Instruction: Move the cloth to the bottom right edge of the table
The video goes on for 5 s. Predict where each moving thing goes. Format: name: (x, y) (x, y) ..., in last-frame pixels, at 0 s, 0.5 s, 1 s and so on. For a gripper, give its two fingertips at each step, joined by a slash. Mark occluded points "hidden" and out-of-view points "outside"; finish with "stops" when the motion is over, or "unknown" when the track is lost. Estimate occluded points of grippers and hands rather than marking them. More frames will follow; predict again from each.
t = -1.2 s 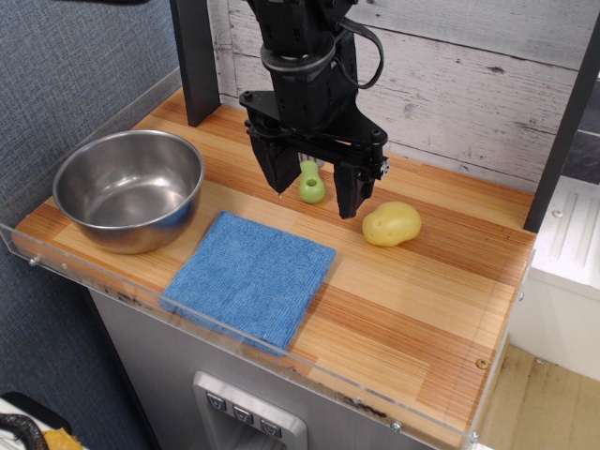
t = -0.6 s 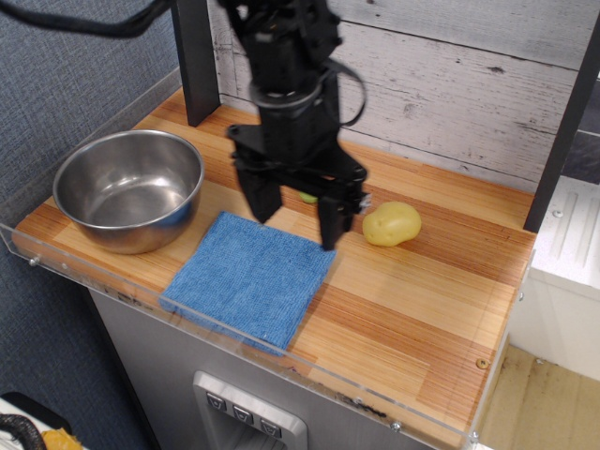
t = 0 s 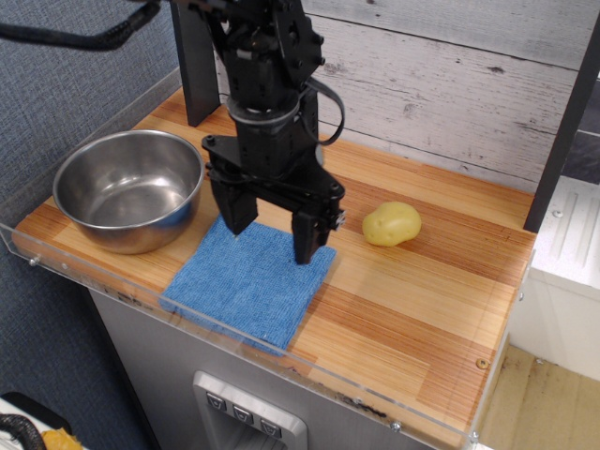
blue cloth: (249, 279) (249, 279) (249, 279) (249, 279) (259, 279) (282, 277) (306, 276) (378, 323) (419, 355) (416, 352) (414, 350)
yellow potato: (392, 224) (392, 224) (392, 224) (392, 224) (392, 224) (394, 224) (396, 223) (409, 224) stops
black robot gripper: (236, 234)/(302, 263) (217, 246)/(277, 275) (203, 259)/(260, 288) (201, 274)/(257, 303) (221, 285)/(277, 315) (244, 282)/(301, 312) (267, 279)/(324, 308) (344, 329)/(408, 369) (384, 368)/(454, 415) (398, 344)/(472, 395) (401, 315)/(478, 367)

